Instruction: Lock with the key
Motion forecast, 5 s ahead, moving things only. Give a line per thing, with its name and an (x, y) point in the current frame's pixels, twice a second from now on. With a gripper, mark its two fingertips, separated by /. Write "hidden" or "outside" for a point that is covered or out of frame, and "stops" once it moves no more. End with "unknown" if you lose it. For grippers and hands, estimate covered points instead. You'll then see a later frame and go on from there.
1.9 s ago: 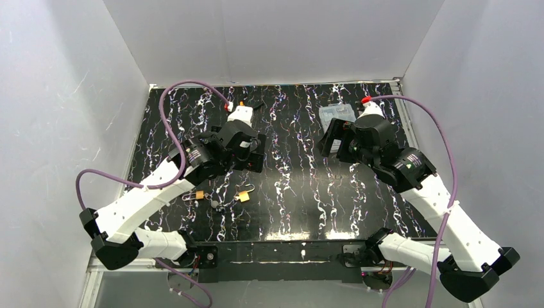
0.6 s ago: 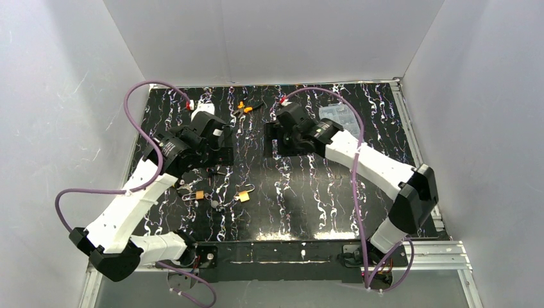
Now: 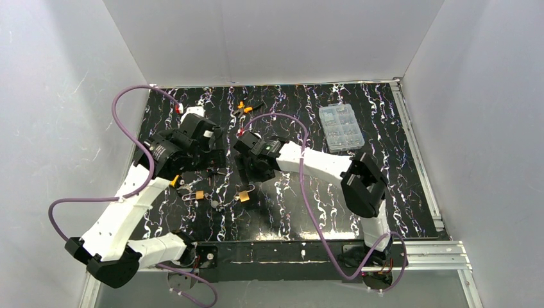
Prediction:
large brass padlock: (246, 194) (246, 194) (246, 194) hidden (256, 157) (262, 148) (270, 134) (274, 124) (281, 121) stops
small silver key: (236, 199) (236, 199) (236, 199) hidden hidden hidden (273, 137) (278, 125) (287, 120) (288, 118) (288, 114)
left gripper: (223, 166)/(220, 134) (218, 167)/(214, 136) (216, 167)/(212, 135) (216, 166)/(212, 135) (224, 161)/(221, 128) (242, 149)/(232, 124) (255, 142)/(243, 122) (259, 140)/(253, 116) (267, 128)/(262, 109) (270, 119)/(267, 103) (270, 112)/(269, 103)
right gripper: (243, 183)/(236, 158) (237, 196)/(232, 176) (240, 199)/(235, 183) (242, 200)/(238, 189) (250, 177)/(250, 168) (263, 155)/(265, 148) (272, 143)/(275, 137) (276, 133)/(278, 126) (283, 131)/(286, 124) stops

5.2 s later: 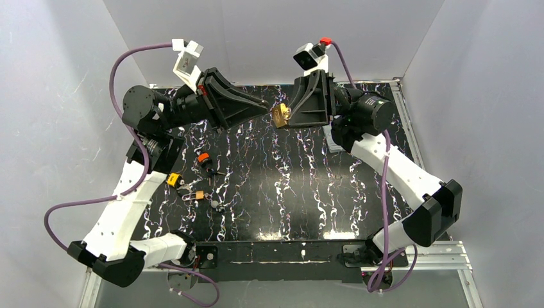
large brass padlock: (279, 116) (275, 122) (264, 135) (269, 137) (275, 139) (279, 141) (279, 143) (279, 144) (279, 142) (280, 141) (281, 137)
small silver key: (287, 111) (290, 115) (280, 133) hidden hidden hidden hidden hidden hidden hidden hidden
left gripper: (269, 111)/(269, 105) (264, 122)/(263, 118) (256, 138)/(255, 134) (260, 138)/(260, 134) (265, 138)/(264, 134) (269, 139)/(268, 135) (271, 139)/(270, 134) (273, 137)/(271, 130) (263, 136)/(258, 118) (272, 138)/(268, 120) (276, 141)/(270, 124)
right gripper: (282, 127)/(285, 121) (279, 132)/(282, 127) (280, 145)/(280, 140) (280, 146)/(281, 139) (280, 148)/(282, 139) (280, 150)/(283, 139) (280, 149)/(283, 141) (280, 149)/(283, 143) (282, 147)/(284, 142) (283, 145)/(284, 140) (283, 141)/(285, 136)

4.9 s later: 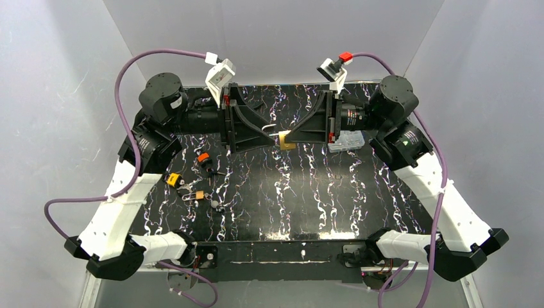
left gripper: (276, 142)/(271, 126) (274, 139)/(266, 115) (275, 134)/(273, 122) (275, 134)/(274, 126) (275, 135)/(275, 130) (275, 135)/(275, 132) (276, 136)/(275, 132) (278, 136)/(277, 133) (282, 136)/(281, 133) (280, 134)/(279, 131) (275, 143)/(274, 138)

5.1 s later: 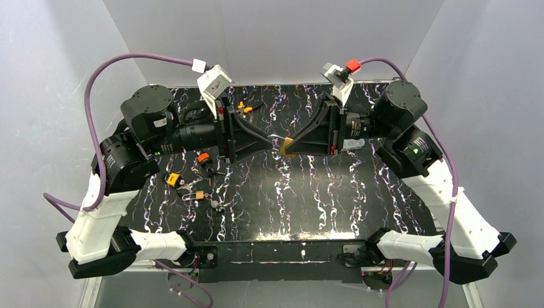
large brass padlock: (283, 145) (284, 149) (280, 135) (279, 127) (279, 121) (280, 124) (282, 126) (280, 129) stops
left gripper: (274, 146)/(272, 140) (278, 148)/(277, 145) (274, 138)/(273, 135) (272, 131)/(271, 128) (271, 127)/(271, 124) (273, 129)/(272, 125) (274, 130)/(273, 126) (271, 132)/(270, 129) (266, 134)/(265, 130) stops
right gripper: (285, 152)/(286, 147) (285, 155)/(287, 149) (286, 146)/(292, 130) (285, 135)/(290, 119) (284, 128)/(288, 113) (285, 131)/(288, 119) (283, 131)/(286, 125) (282, 133)/(283, 128) stops

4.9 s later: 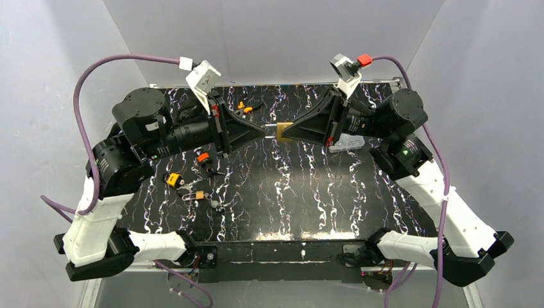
large brass padlock: (280, 131) (280, 132) (279, 133) (276, 132) (274, 129) (272, 127) stops
left gripper: (266, 134)/(265, 131) (268, 135)/(267, 132) (269, 136)/(268, 133) (268, 135)/(267, 132) (265, 131)/(264, 128) (265, 128)/(264, 125) stops
right gripper: (280, 135)/(282, 130) (281, 136)/(283, 131) (280, 137)/(282, 133) (277, 136)/(279, 132) (273, 134)/(275, 129) (271, 131)/(273, 127) stops

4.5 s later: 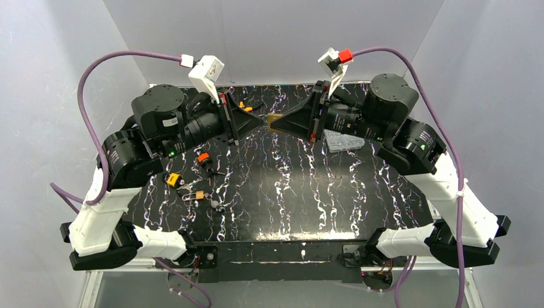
large brass padlock: (270, 123) (269, 125) (268, 128) (275, 137) (280, 142) stops
left gripper: (264, 123)/(264, 120) (264, 127)/(263, 123) (264, 130)/(263, 127) (271, 139)/(270, 136) (276, 144)/(275, 141) (277, 138)/(276, 135) (279, 139)/(278, 135) (281, 141)/(280, 138) (281, 140)/(281, 137) (282, 140)/(281, 137) (278, 139)/(277, 136)
right gripper: (269, 127)/(271, 123) (269, 130)/(270, 125) (268, 133)/(269, 128) (276, 141)/(278, 137) (282, 147)/(285, 140) (288, 143)/(294, 131) (300, 141)/(299, 130) (303, 141)/(301, 131) (298, 143)/(299, 135) stops

